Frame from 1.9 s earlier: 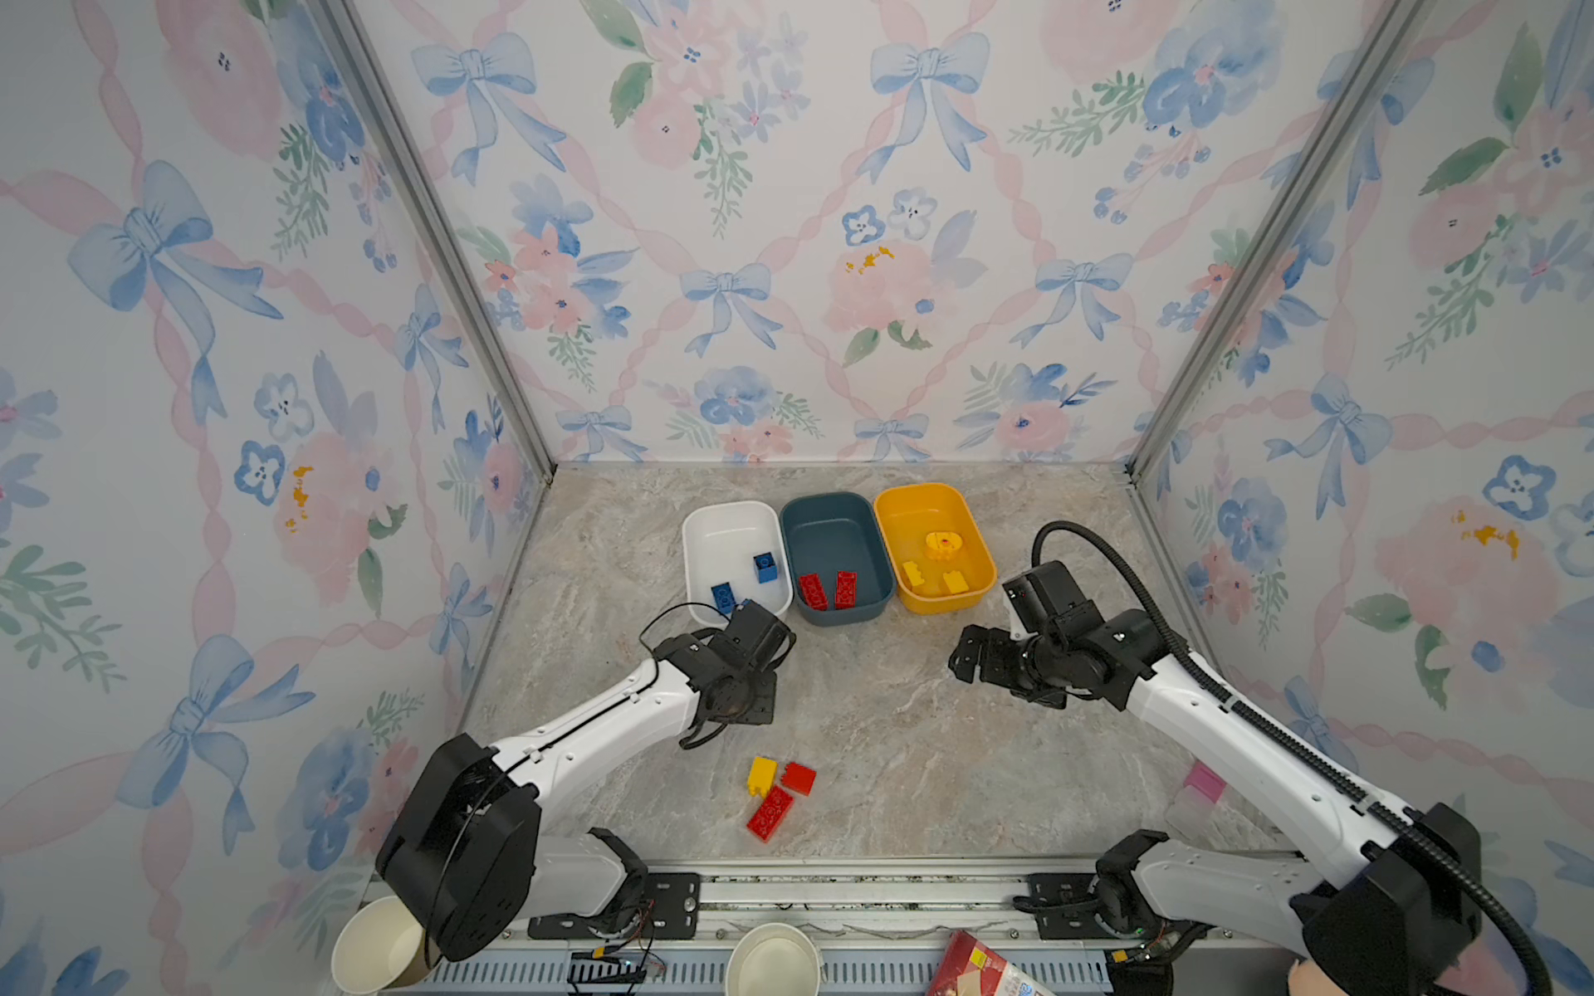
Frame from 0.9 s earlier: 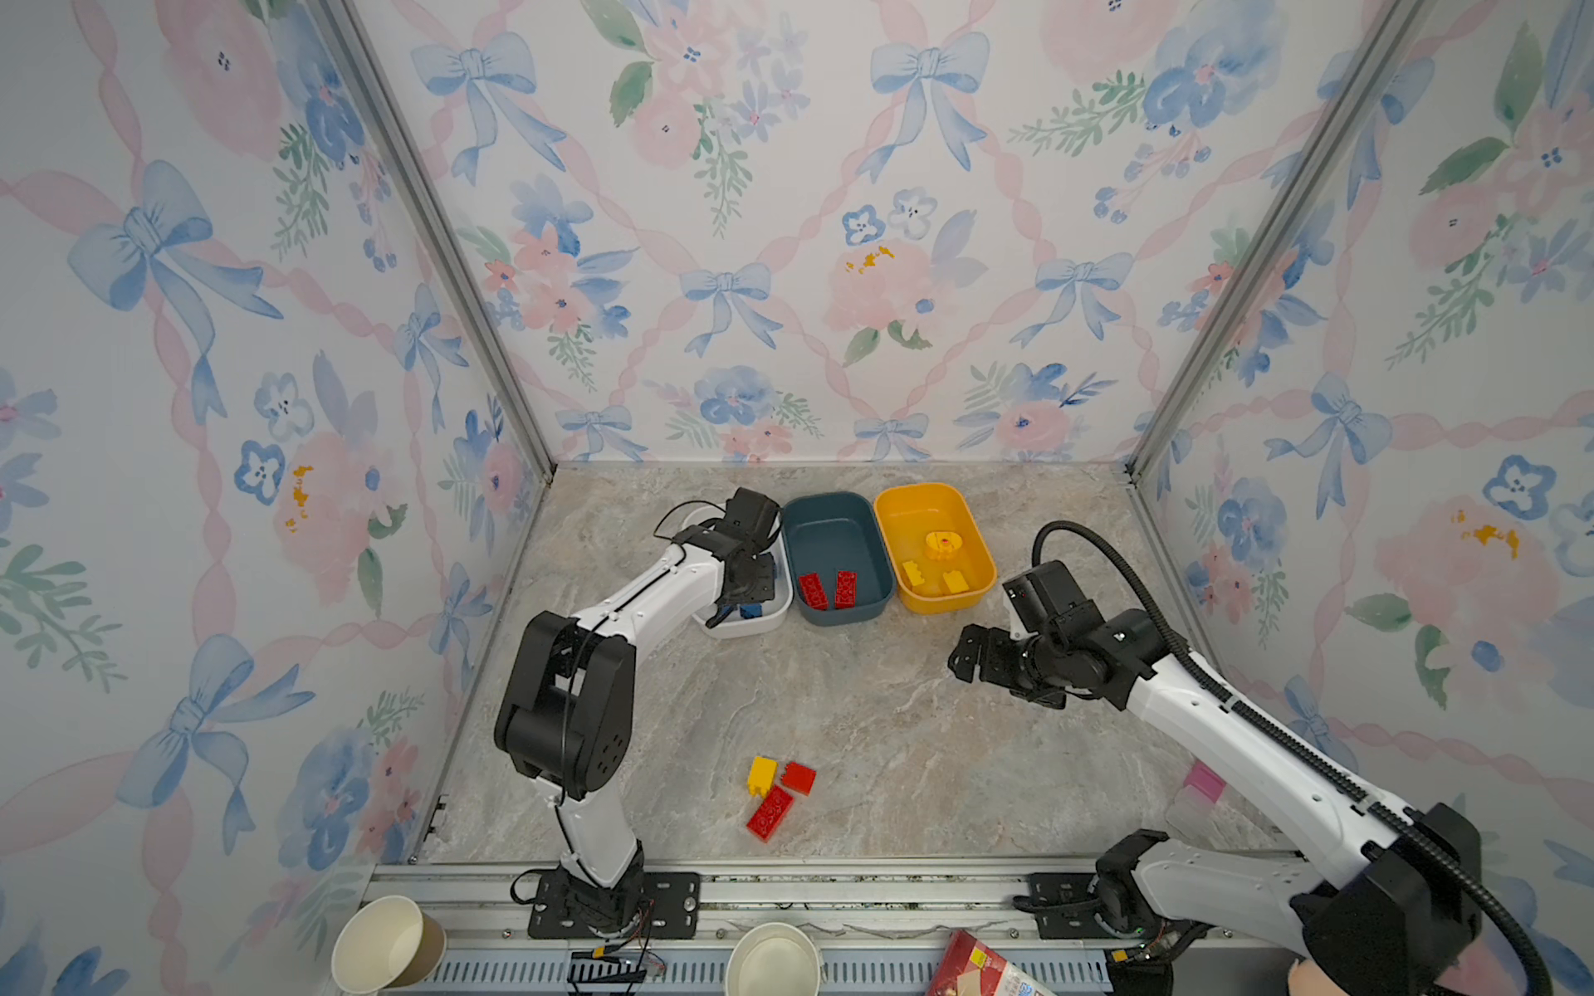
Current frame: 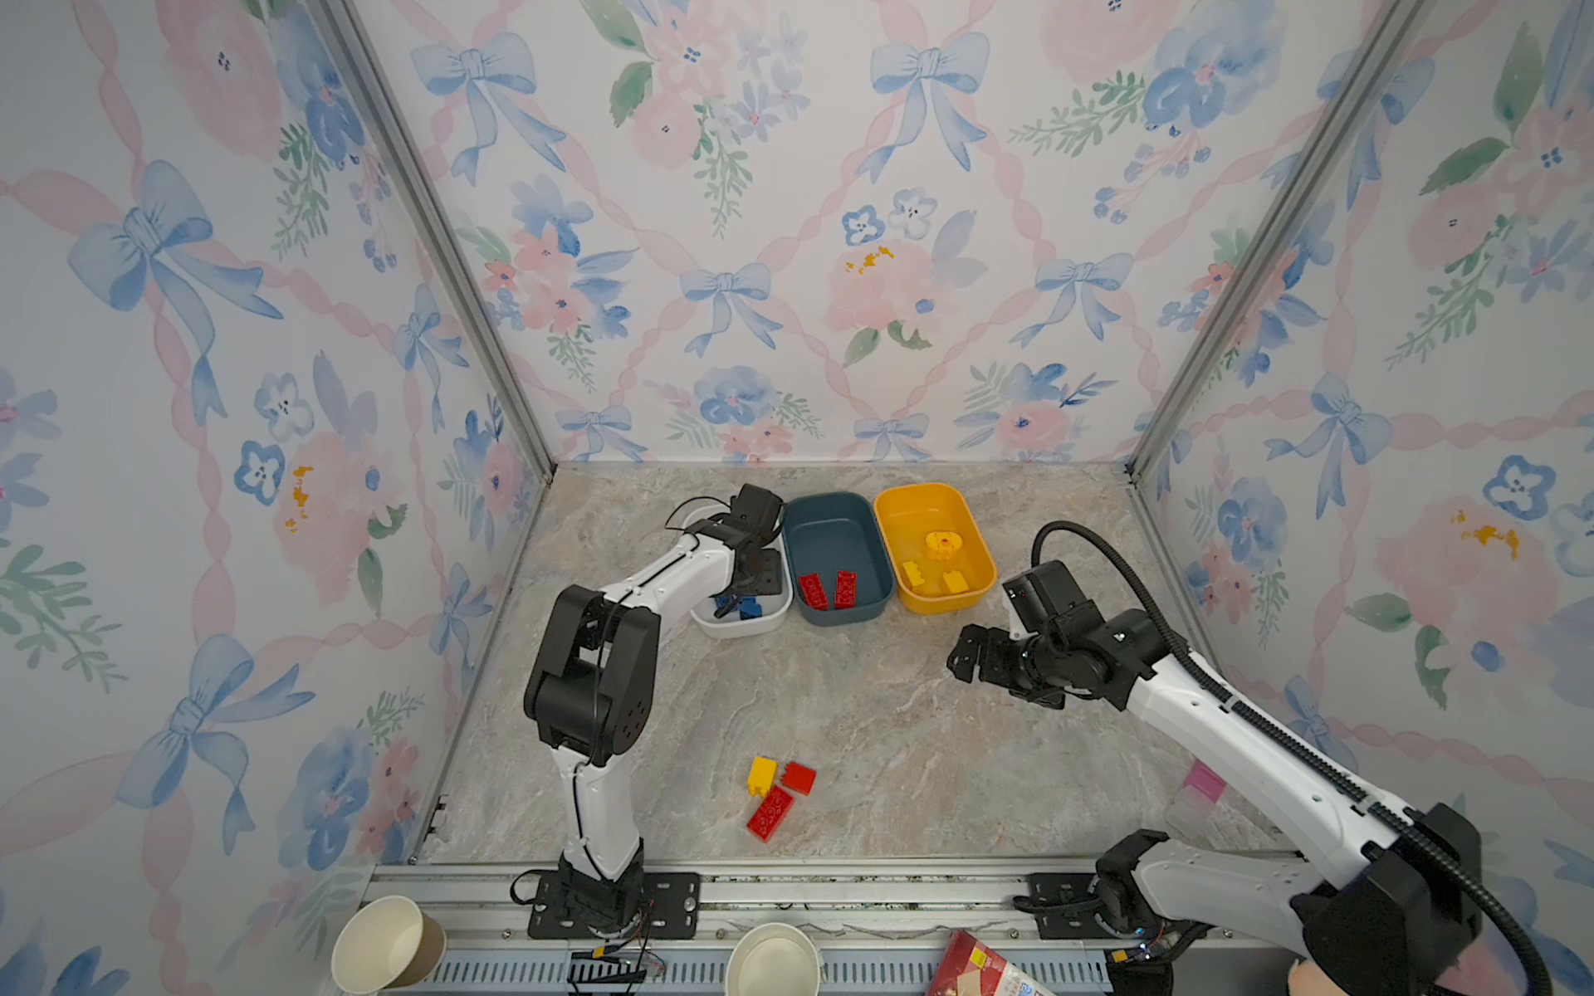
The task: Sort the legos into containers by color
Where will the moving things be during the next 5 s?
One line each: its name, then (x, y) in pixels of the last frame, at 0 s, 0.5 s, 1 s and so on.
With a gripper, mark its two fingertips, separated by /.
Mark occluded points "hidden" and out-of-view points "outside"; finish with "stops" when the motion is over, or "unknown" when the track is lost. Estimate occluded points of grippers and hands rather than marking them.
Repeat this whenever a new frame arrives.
robot's left gripper: (728, 582)/(769, 580) (718, 596)/(765, 591) (725, 645)/(775, 643) (738, 703)/(789, 703) (741, 752)/(790, 757) (740, 763)/(783, 768) (741, 765)/(777, 770) (748, 770)/(773, 773) (752, 766)/(771, 769) (783, 684)/(803, 684) (836, 617)/(855, 619)

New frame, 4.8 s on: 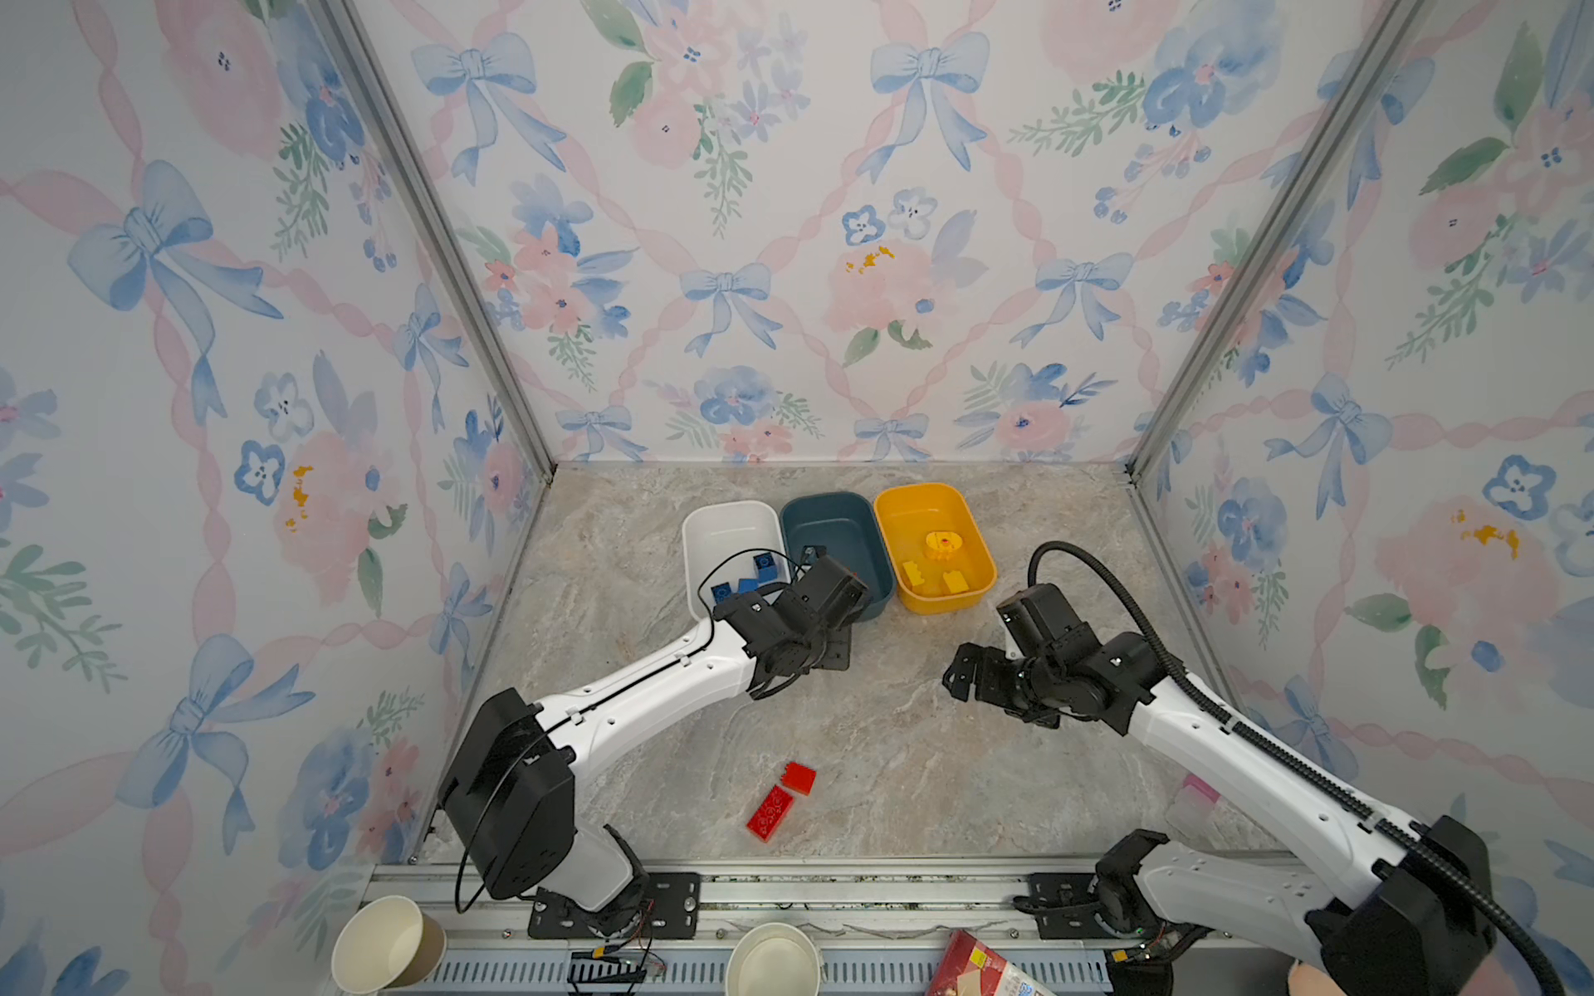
robot's left gripper: (817, 639)/(836, 640) (861, 592)/(880, 594) (905, 560)/(923, 562) (921, 551)/(938, 553) (918, 550)/(950, 554) (912, 554)/(952, 559) (879, 570)/(923, 577) (823, 628)/(872, 638) (791, 686)/(841, 698) (783, 736)/(830, 750) (781, 770)/(824, 785)

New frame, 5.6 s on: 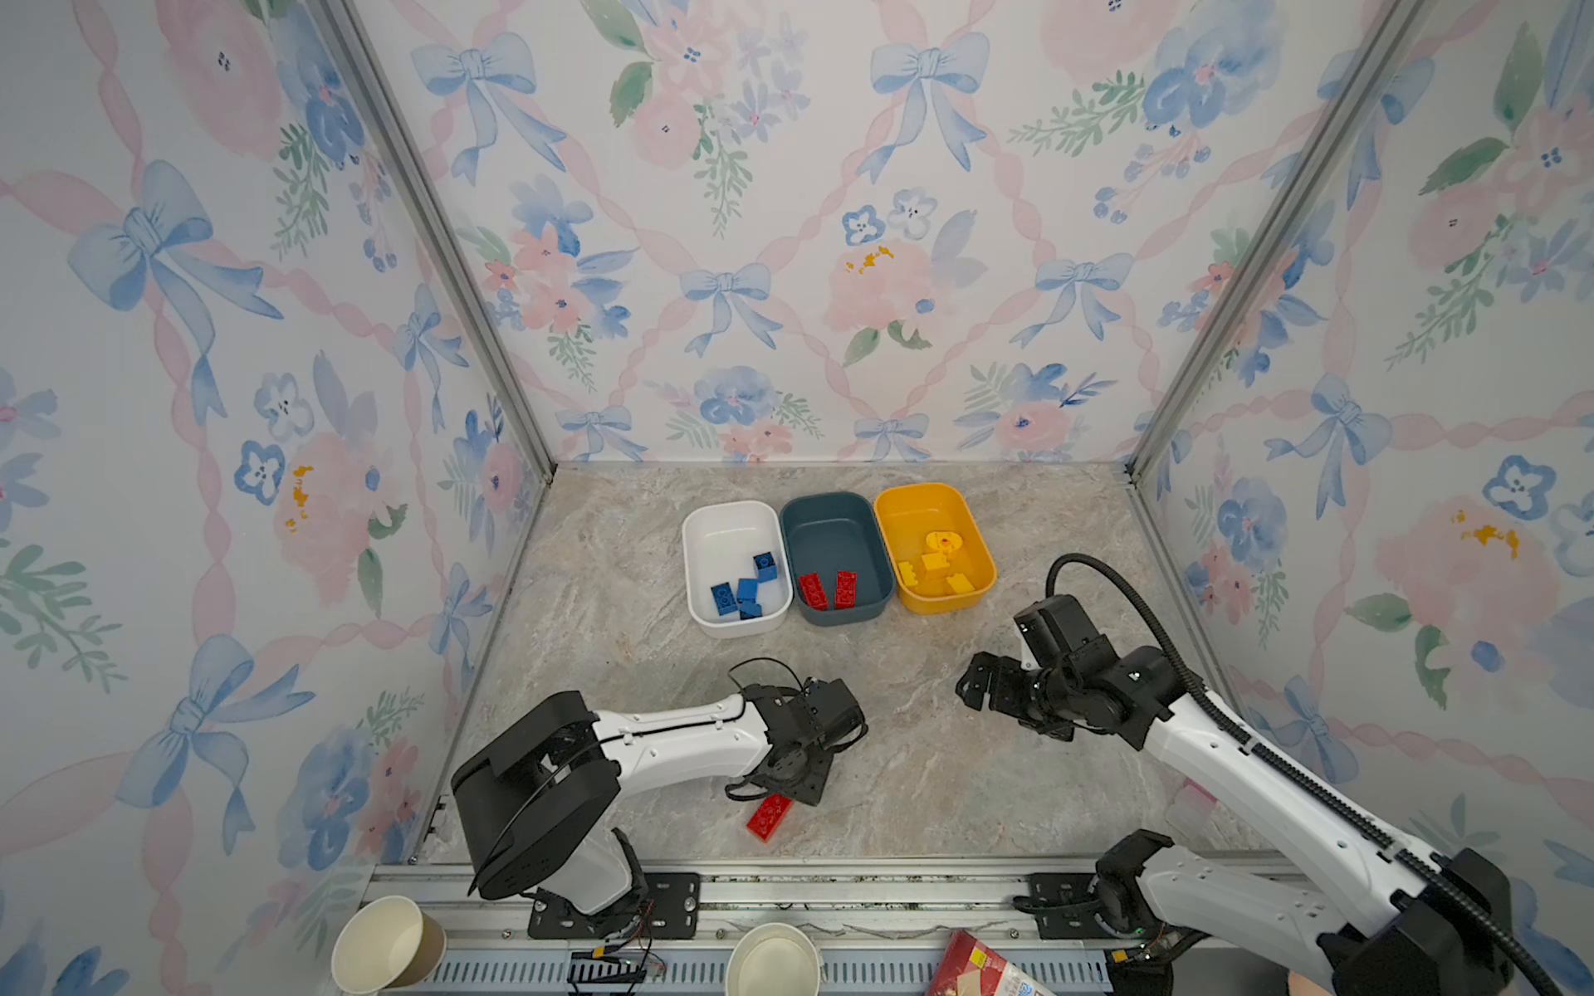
robot's left gripper: (781, 777)/(813, 788) (783, 775)/(809, 784) (800, 658)/(826, 661) (826, 587)/(850, 590) (825, 559)/(848, 561) (818, 559)/(851, 563) (803, 570)/(844, 575) (785, 621)/(832, 630) (768, 690)/(818, 704) (749, 767)/(797, 783) (751, 799)/(794, 815)

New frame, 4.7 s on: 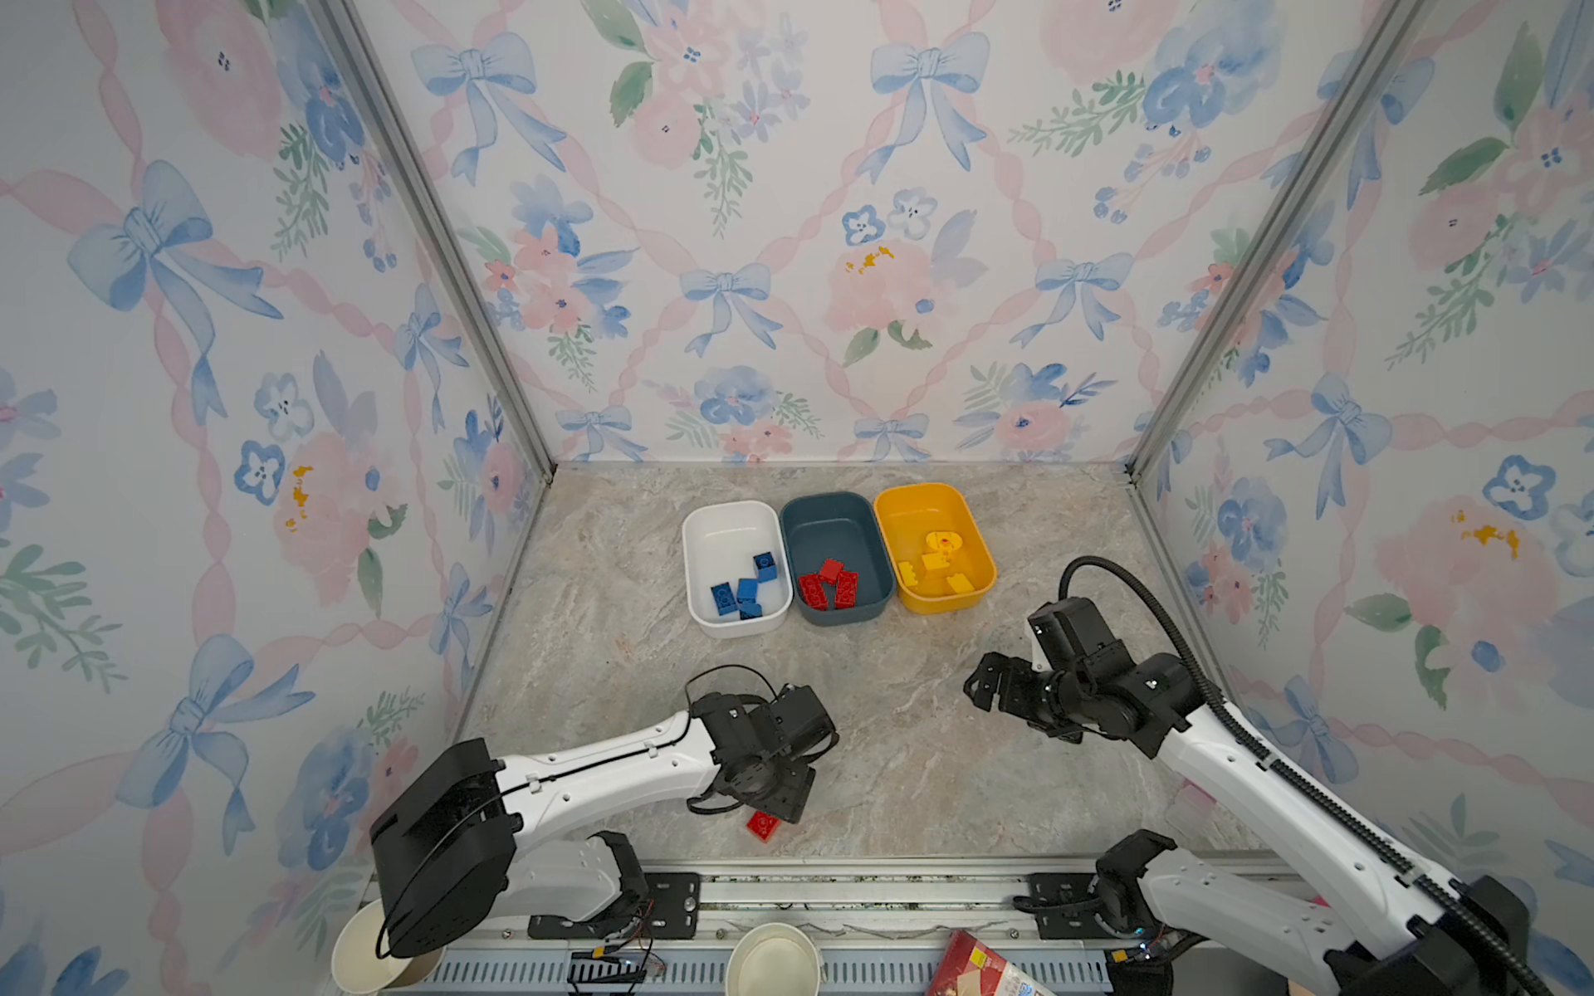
long red lego brick: (770, 812) (769, 812) (765, 807) (785, 779) hidden hidden hidden (862, 588) stops
robot's left gripper: (751, 785)/(798, 803) (750, 802)/(789, 818) (756, 806)/(776, 814) (782, 754)/(801, 760) (807, 650)/(826, 653) (835, 583)/(853, 585) (854, 563)/(872, 565) (846, 558)/(886, 561) (812, 551)/(867, 556) (727, 567)/(791, 570) (629, 598)/(694, 589)
robot's right gripper: (965, 688)/(1025, 711) (965, 687)/(1025, 711) (966, 687)/(1025, 711) (966, 687)/(1026, 711) (966, 687)/(1026, 710) (966, 686)/(1026, 710) (968, 685)/(1027, 710) (970, 685)/(1030, 710) (983, 676)/(1044, 699) (1009, 641)/(1074, 654) (1022, 615)/(1087, 617)

